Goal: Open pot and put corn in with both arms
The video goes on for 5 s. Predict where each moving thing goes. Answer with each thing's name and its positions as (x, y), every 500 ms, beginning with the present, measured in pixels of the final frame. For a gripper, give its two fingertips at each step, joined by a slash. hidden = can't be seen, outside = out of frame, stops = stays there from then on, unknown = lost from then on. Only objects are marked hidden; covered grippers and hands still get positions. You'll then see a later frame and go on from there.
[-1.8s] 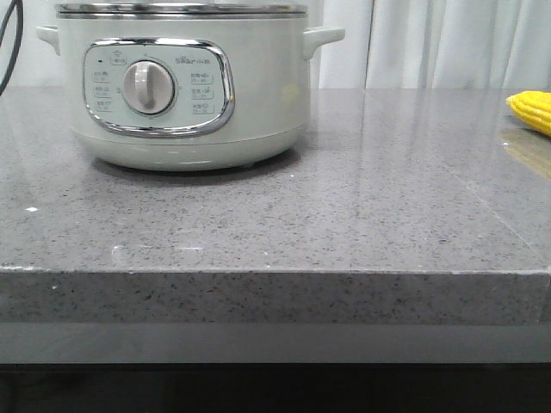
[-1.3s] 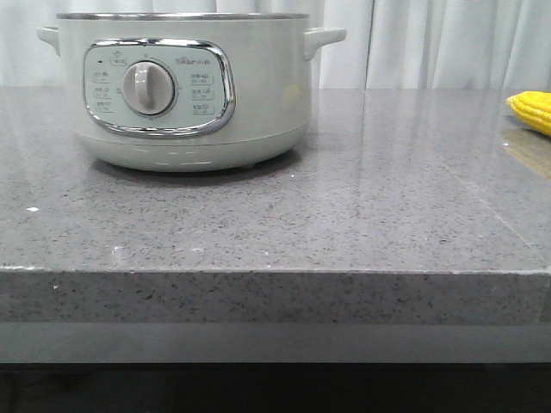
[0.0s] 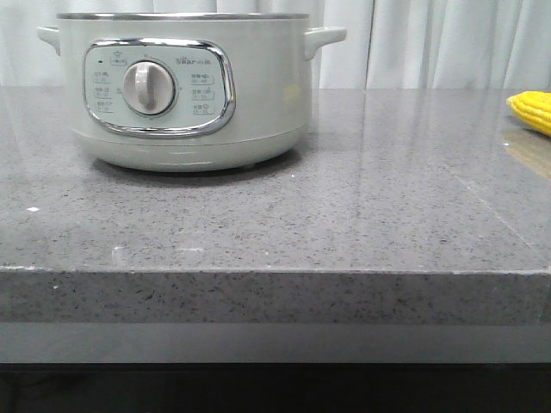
yellow corn cob: (536, 113) (536, 113) (536, 113) (535, 112) (532, 93) (529, 22) hidden hidden (226, 3) (184, 7) hidden
robot's right gripper: outside outside outside (549, 114)/outside outside outside outside outside outside (210, 24)/(241, 21) (206, 23)/(247, 20)

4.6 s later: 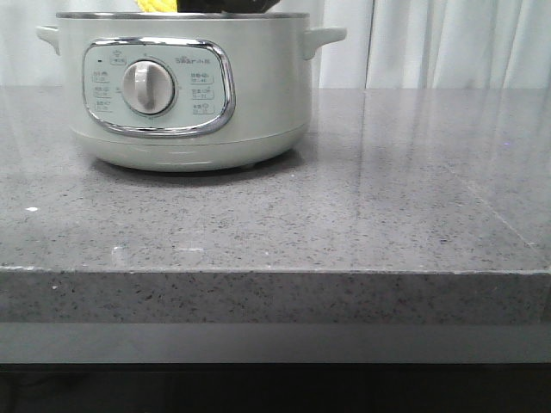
robot's right gripper: (211, 30)/(242, 27) (207, 8)/(251, 7) outside outside outside outside outside stops

